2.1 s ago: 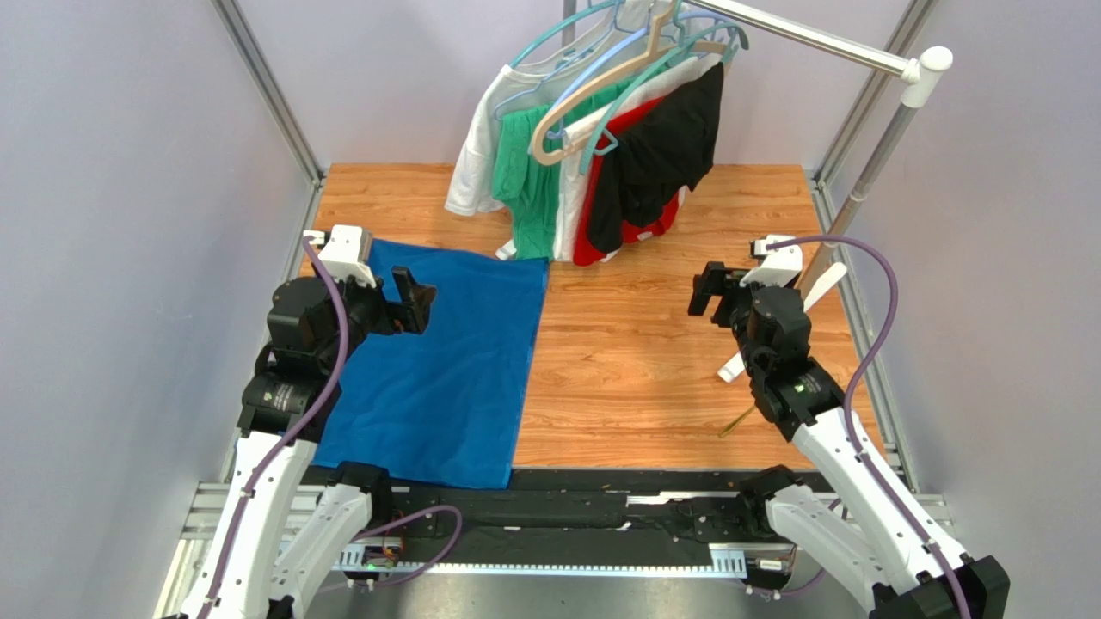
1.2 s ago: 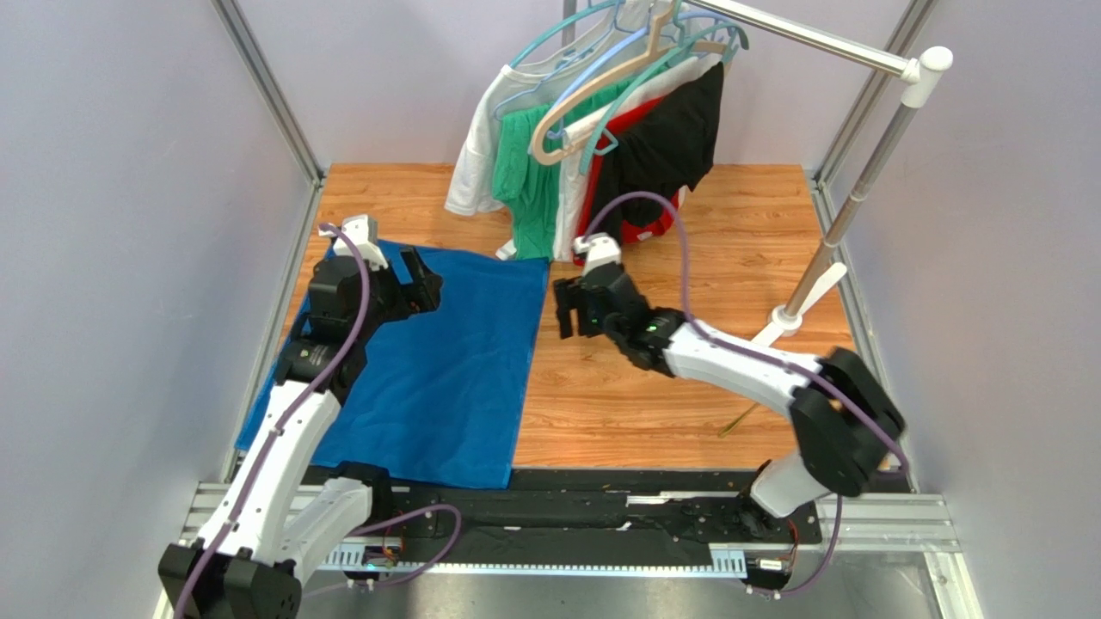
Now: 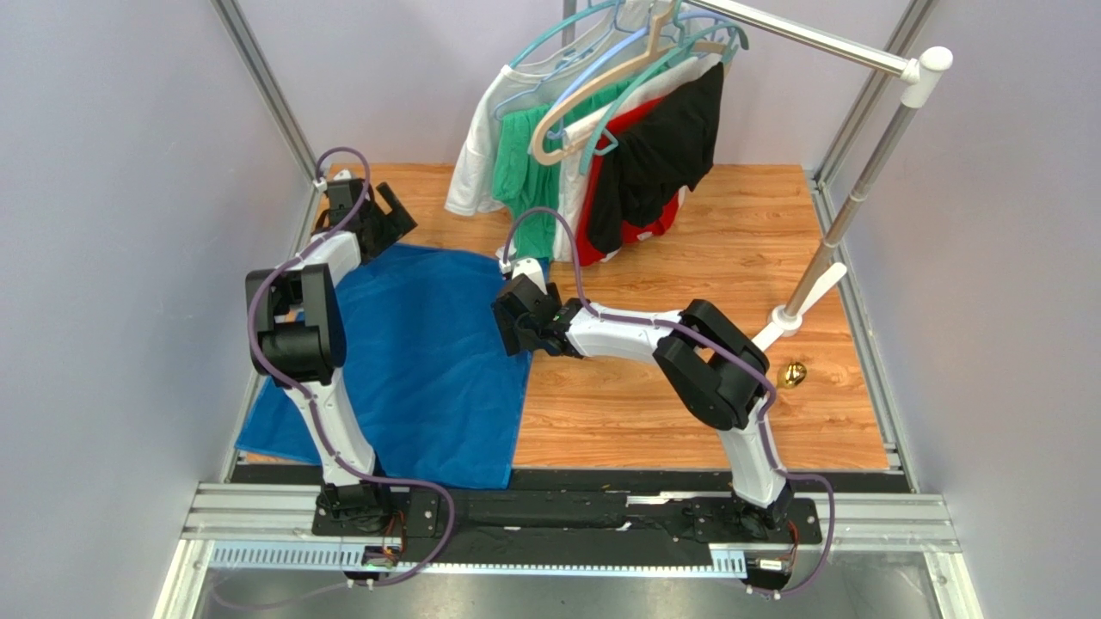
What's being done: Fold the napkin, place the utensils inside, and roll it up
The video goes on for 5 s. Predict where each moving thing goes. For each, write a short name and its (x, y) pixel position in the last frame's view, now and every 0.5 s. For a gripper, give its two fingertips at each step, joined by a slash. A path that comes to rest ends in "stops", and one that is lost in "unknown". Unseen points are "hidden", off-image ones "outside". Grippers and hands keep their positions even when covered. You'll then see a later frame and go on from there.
robot's left gripper: (381, 246)/(411, 223) (386, 260)/(414, 234) (388, 268)/(414, 241) (392, 256)/(416, 229) (396, 243)/(420, 215) (408, 223)/(435, 201) (379, 245)/(412, 222) (387, 292)/(423, 272) (392, 303)/(430, 289) (384, 310)/(426, 300) (386, 322)/(427, 312)
robot's right gripper: (515, 339)/(548, 327) (516, 348)/(549, 335) (517, 358)/(550, 345) (510, 331)/(547, 318) (508, 320)/(542, 312) (521, 323)/(554, 315) (497, 401)/(529, 387) (485, 444)/(516, 432) (486, 452)/(515, 444) (491, 450)/(506, 446) (492, 442)/(506, 439)

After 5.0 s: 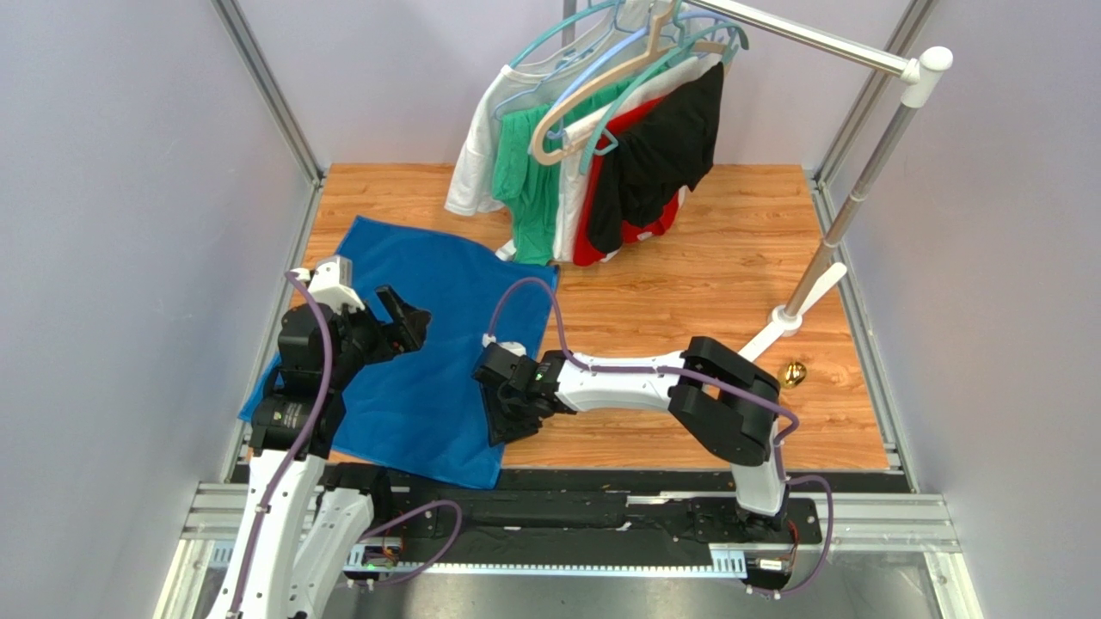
blue cloth napkin: (408, 352) (408, 352) (407, 351) (402, 344) (397, 334) stops
robot's left gripper: (386, 322)/(427, 312) (388, 322)/(429, 313) (391, 325)/(432, 317) (393, 328)/(430, 324) (436, 335)/(468, 337) (473, 380)/(503, 390) (484, 384)/(505, 391) (486, 392)/(504, 397) (492, 385)/(507, 388) (499, 383)/(499, 383) (495, 397)/(495, 397)
robot's right gripper: (492, 442)/(506, 439) (485, 440)/(503, 437) (499, 438)/(499, 438) (489, 400)/(489, 400) (483, 365)/(483, 365) (488, 357)/(488, 357) (484, 354)/(484, 354) (484, 353)/(484, 353) (486, 357)/(486, 357) (487, 359)/(487, 359) (487, 344)/(507, 350)

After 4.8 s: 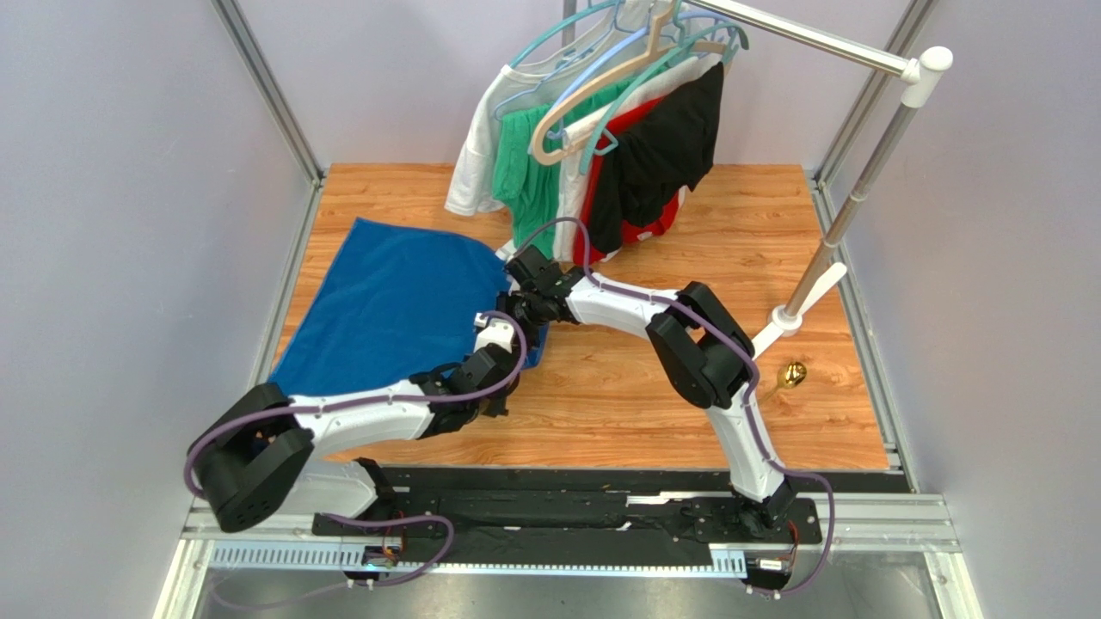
blue cloth napkin: (396, 328) (397, 328) (397, 323) (397, 322) (397, 322) (397, 320) (404, 320) (431, 338) (445, 348) stops
robot's left gripper: (500, 392)/(500, 392) (489, 395)/(489, 395) (466, 354)/(466, 354) (442, 320)/(442, 320) (434, 301)/(434, 301) (428, 291)/(428, 291) (435, 286)/(435, 286) (460, 314)/(460, 314) (462, 323)/(462, 323) (452, 286)/(452, 286) (446, 285)/(446, 285)
robot's right gripper: (487, 356)/(493, 358) (505, 320)/(529, 327) (523, 335)/(548, 338) (532, 331)/(555, 333) (530, 337)/(551, 338) (522, 340)/(539, 341) (538, 342)/(538, 342) (568, 369)/(568, 369) (569, 391)/(595, 392) (575, 359)/(616, 358) (582, 329)/(617, 329)

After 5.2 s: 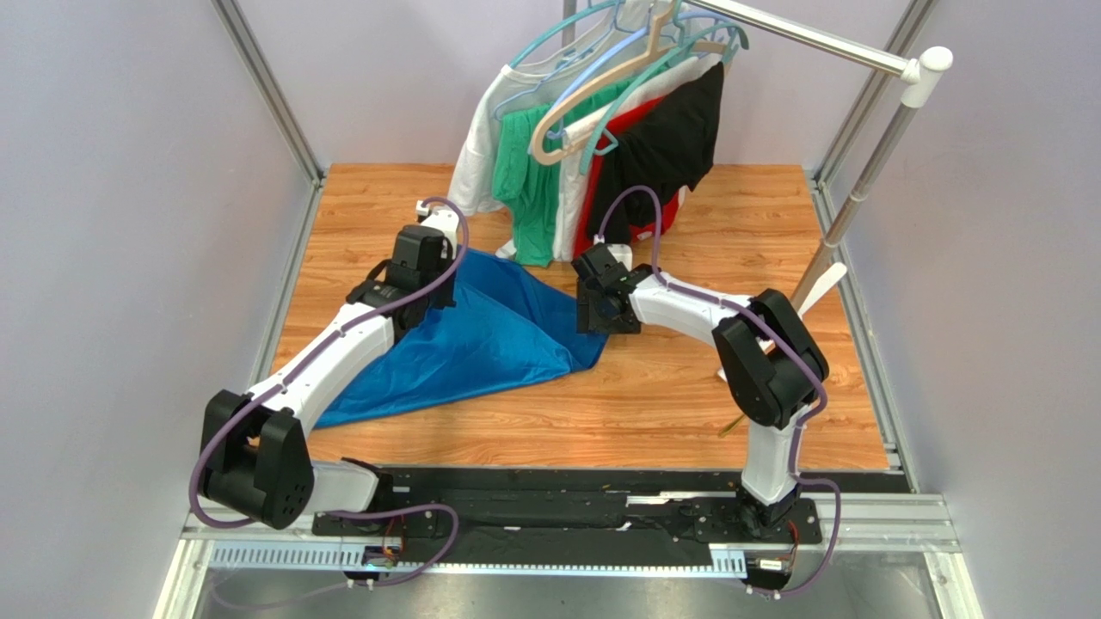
blue cloth napkin: (449, 344) (452, 342) (454, 340) (452, 336) (454, 331) (452, 327) (448, 321) stops
robot's left gripper: (442, 285)/(442, 285) (437, 283)/(437, 283) (437, 280)/(437, 280) (440, 265)/(440, 265) (436, 260)/(436, 260) (430, 248)/(430, 248) (432, 242)/(432, 242) (433, 229)/(433, 229) (430, 233)/(430, 233) (426, 239)/(426, 239) (405, 230)/(434, 230)
robot's right gripper: (590, 329)/(621, 329) (605, 320)/(619, 320) (618, 316)/(623, 317) (613, 311)/(634, 311) (612, 293)/(639, 295) (615, 295)/(642, 297) (615, 296)/(644, 298) (615, 298)/(643, 300) (614, 299)/(642, 301) (611, 308)/(639, 310) (604, 311)/(633, 313)

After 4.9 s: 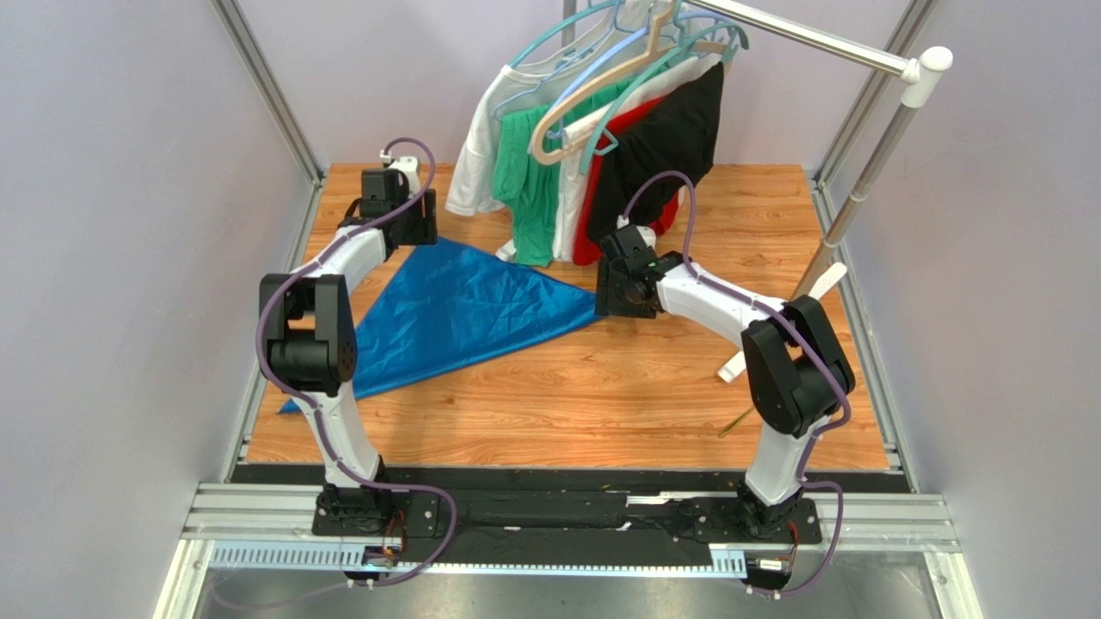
blue cloth napkin: (444, 318) (444, 318) (444, 318) (444, 320) (448, 324) (467, 335) (475, 341) stops
robot's left gripper: (406, 231)/(434, 231) (413, 269)/(441, 262) (419, 276)/(445, 268) (422, 279)/(449, 272) (425, 293)/(452, 286) (422, 295)/(449, 288) (428, 296)/(457, 290) (429, 299)/(459, 294) stops
robot's right gripper: (605, 311)/(633, 313) (604, 304)/(630, 311) (604, 308)/(623, 313) (615, 310)/(618, 311) (621, 322)/(621, 322) (635, 368)/(635, 368) (627, 395)/(634, 397) (612, 379)/(655, 384) (608, 356)/(638, 355) (608, 376)/(632, 374) (614, 377)/(628, 376)

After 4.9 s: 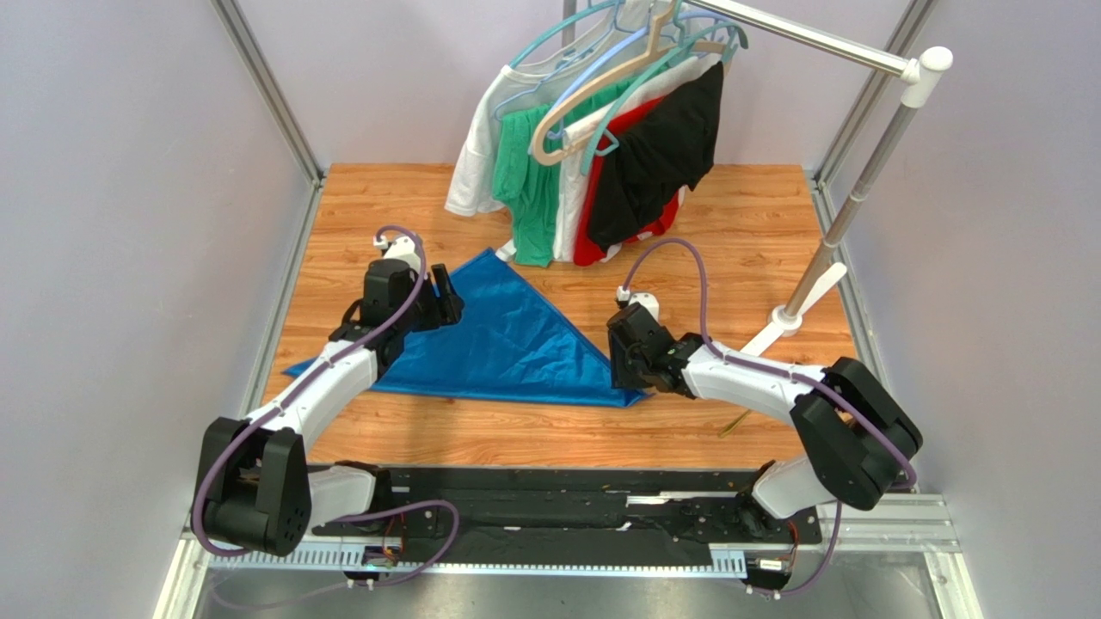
robot's left gripper: (432, 307)/(461, 302) (432, 307)/(461, 302) (432, 307)/(461, 302) (432, 307)/(461, 302) (432, 307)/(461, 302) (429, 304)/(459, 299) (439, 272)/(468, 268) (426, 283)/(457, 277) (434, 295)/(464, 287) (442, 321)/(470, 313) (438, 337)/(466, 327)
robot's right gripper: (614, 377)/(629, 376) (615, 379)/(628, 378) (621, 382)/(623, 382) (619, 379)/(619, 379) (614, 372)/(614, 372) (617, 369)/(617, 369) (617, 363)/(617, 363) (608, 367)/(638, 364) (641, 349)/(677, 355) (585, 368)/(616, 369) (587, 373)/(618, 375)

